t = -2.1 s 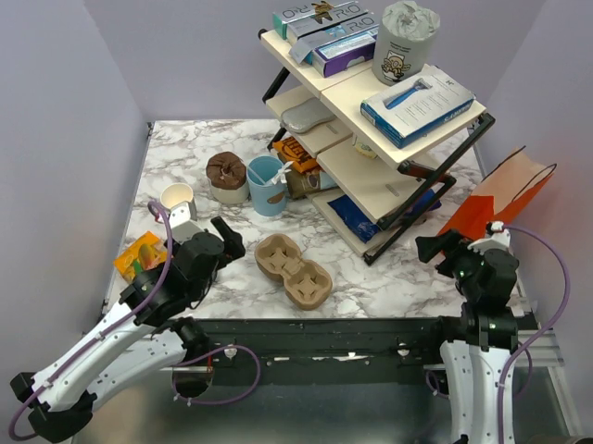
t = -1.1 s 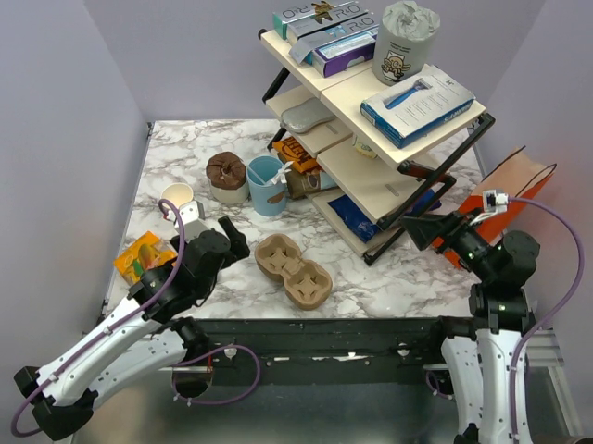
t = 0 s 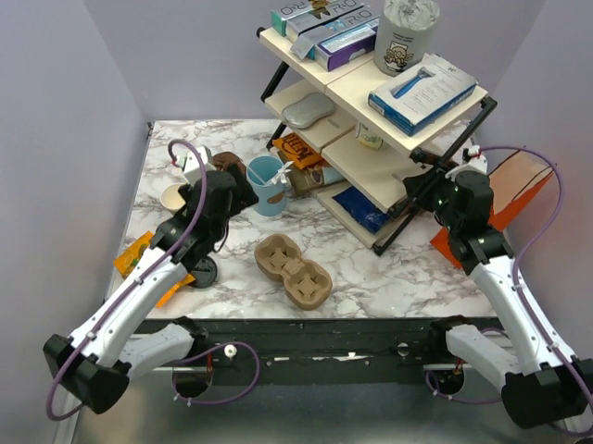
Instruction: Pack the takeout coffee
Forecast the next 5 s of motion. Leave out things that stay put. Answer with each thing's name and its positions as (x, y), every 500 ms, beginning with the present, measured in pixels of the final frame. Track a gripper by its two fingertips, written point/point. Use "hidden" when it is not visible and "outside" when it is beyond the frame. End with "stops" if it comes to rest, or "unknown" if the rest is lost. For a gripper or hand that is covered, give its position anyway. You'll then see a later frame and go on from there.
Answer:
cream shelf rack stocked with groceries: (373, 130) (377, 126) (378, 125) (375, 124) (360, 117) (340, 101) (332, 96) (328, 97) stops
robot's left gripper: (218, 198)/(248, 185) (228, 107)/(254, 105) (258, 86)/(280, 89) (276, 81)/(279, 82) (249, 97)/(254, 98) (234, 101)/(237, 101) (232, 101)/(235, 101) (214, 94)/(239, 90) (208, 88)/(237, 83) (208, 114)/(238, 106) (227, 220)/(255, 211)
robot's right gripper: (408, 178)/(416, 182) (420, 170)/(428, 173) (420, 170)/(428, 173) (422, 170)/(430, 173) (422, 150)/(429, 152) (414, 107)/(420, 108) (411, 95)/(416, 95) (408, 102)/(434, 107) (424, 91)/(454, 93) (414, 148)/(441, 153) (321, 240)/(343, 228)

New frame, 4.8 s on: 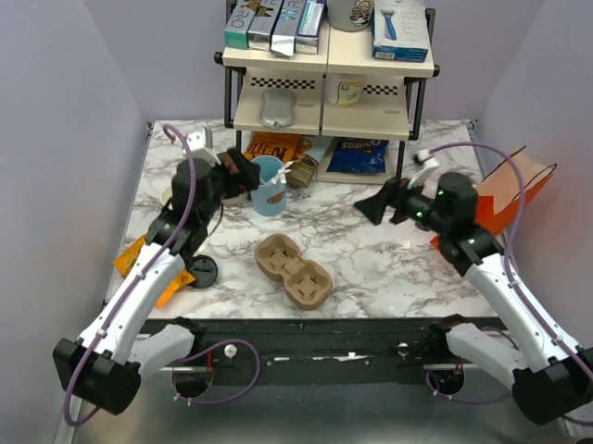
brown cardboard cup carrier: (293, 271) (293, 271) (296, 269) (326, 238) (353, 225) (379, 212) (388, 208) stops
green paper coffee cup: (179, 203) (179, 203) (179, 203) (179, 203) (179, 203) (179, 203) (179, 203) (179, 203) (195, 206) (234, 215) (278, 229)
robot's left gripper: (226, 171)/(255, 163) (217, 247)/(242, 234) (216, 248)/(240, 232) (211, 251)/(235, 233) (201, 255)/(225, 235) (181, 231)/(202, 207) (156, 217)/(170, 192) (160, 217)/(172, 196) (170, 211)/(171, 209) (166, 199)/(166, 199) (265, 232)/(265, 232)
robot's right gripper: (356, 203)/(379, 197) (307, 276)/(331, 262) (316, 276)/(330, 268) (345, 250)/(354, 248) (389, 228)/(398, 229) (384, 205)/(414, 207) (382, 203)/(413, 202) (384, 202)/(415, 201) (387, 200)/(419, 201) (390, 199)/(422, 199) (393, 211)/(421, 213)

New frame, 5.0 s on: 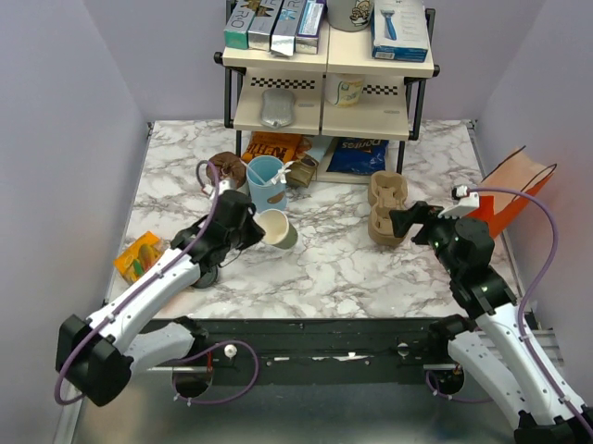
green paper coffee cup: (276, 228) (305, 233) (327, 238) stops
black plastic cup lid: (201, 271) (201, 271) (201, 271) (201, 271) (201, 271) (201, 271) (201, 271) (209, 269) (229, 266) (238, 267) (240, 266)
black plastic cup lid: (201, 273) (201, 273) (201, 273) (201, 273) (201, 273) (201, 273) (201, 273) (209, 270) (229, 267) (238, 268) (240, 267)
robot's left gripper: (262, 230)/(262, 230) (304, 230)/(304, 230) (313, 235)/(314, 235) (286, 233)/(316, 229) (208, 263)/(228, 250) (211, 258)/(218, 253) (212, 259)/(213, 258) (220, 254)/(220, 254) (243, 256)/(243, 256) stops
robot's right gripper: (393, 210)/(421, 213) (391, 212)/(419, 215) (389, 215)/(418, 218) (390, 216)/(419, 220) (389, 219)/(418, 221) (387, 221)/(416, 223) (386, 222)/(416, 224) (384, 224)/(413, 224) (318, 240)/(339, 225) (259, 259)/(282, 248) (254, 268)/(277, 260)

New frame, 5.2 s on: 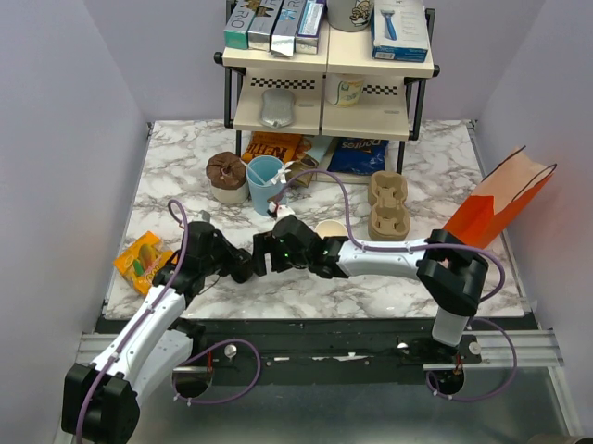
black plastic cup lid: (241, 265) (241, 265) (239, 266) (239, 264) (242, 250) (246, 247) stops
black plastic cup lid: (241, 266) (241, 266) (239, 267) (239, 265) (242, 251) (246, 248) stops
robot's left gripper: (248, 255)/(248, 255) (248, 254)/(248, 254) (247, 255)/(247, 255) (246, 256)/(246, 256) (247, 257)/(247, 257) (243, 256)/(249, 251) (246, 242)/(259, 233) (256, 239)/(266, 235) (257, 241)/(263, 239) stops
robot's right gripper: (249, 267)/(271, 259) (249, 261)/(272, 253) (249, 261)/(272, 252) (246, 263)/(269, 254) (255, 265)/(277, 262) (258, 262)/(280, 257) (258, 255)/(282, 248) (267, 254)/(290, 247) stops

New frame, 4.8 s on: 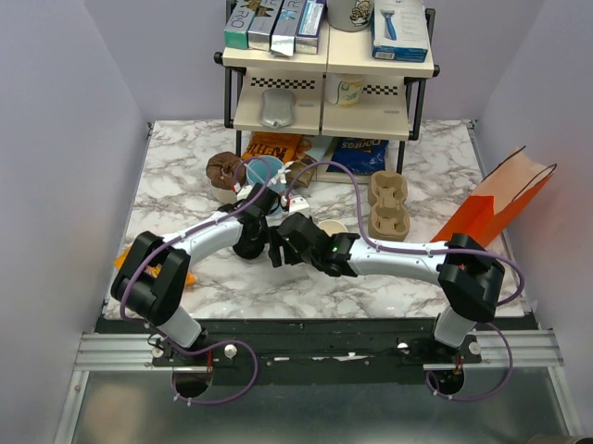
black plastic cup lid: (248, 244) (247, 245) (246, 246) (249, 245) (262, 245) (273, 243) (281, 242) (281, 242) (282, 243) (284, 245) (285, 248)
black plastic cup lid: (248, 245) (247, 246) (246, 247) (249, 246) (261, 245) (271, 243) (278, 242) (279, 242) (280, 243) (282, 245) (284, 248)
robot's left gripper: (259, 242)/(264, 241) (259, 240)/(265, 239) (259, 240)/(263, 239) (263, 239)/(263, 239) (266, 244)/(266, 244) (277, 237)/(277, 237) (278, 246)/(278, 246) (277, 245)/(277, 245) (285, 247)/(285, 247) stops
robot's right gripper: (270, 253)/(293, 246) (270, 254)/(293, 246) (270, 253)/(293, 246) (270, 253)/(294, 245) (273, 264)/(291, 248) (288, 263)/(302, 235) (294, 257)/(303, 234) (278, 241)/(293, 236) (279, 241)/(293, 241) (286, 235)/(299, 237) (290, 237)/(299, 238)

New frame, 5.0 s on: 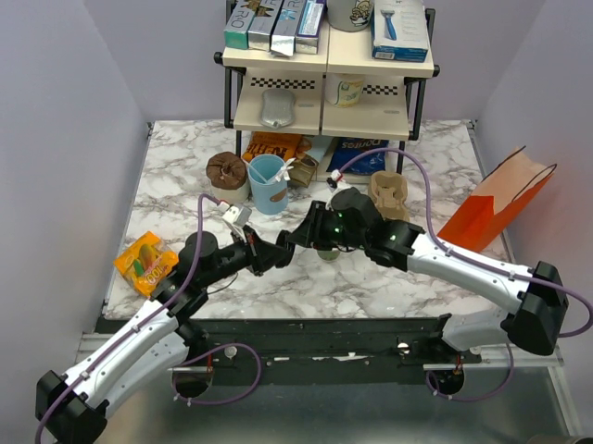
black plastic cup lid: (285, 248) (271, 279) (274, 295) (274, 295) (274, 295) (275, 295) (275, 296) (271, 298) (297, 299) stops
black plastic cup lid: (284, 248) (271, 281) (274, 296) (274, 296) (274, 296) (274, 296) (274, 297) (264, 299) (262, 298) (250, 305) (247, 307)
robot's left gripper: (289, 250)/(289, 250) (281, 249)/(281, 249) (260, 261)/(270, 261) (251, 290)/(265, 286) (253, 295)/(267, 291) (259, 294)/(265, 292) (261, 296)/(261, 296) (259, 297)/(259, 297) (258, 294)/(258, 294) (256, 293)/(256, 293) (248, 291)/(261, 286)
robot's right gripper: (290, 237)/(299, 238) (290, 249)/(299, 250) (278, 254)/(291, 248) (282, 285)/(294, 278) (283, 290)/(291, 286) (285, 290)/(288, 288) (288, 288)/(288, 288) (255, 288)/(255, 288) (262, 285)/(262, 285) (283, 291)/(283, 291) (281, 281)/(284, 279)

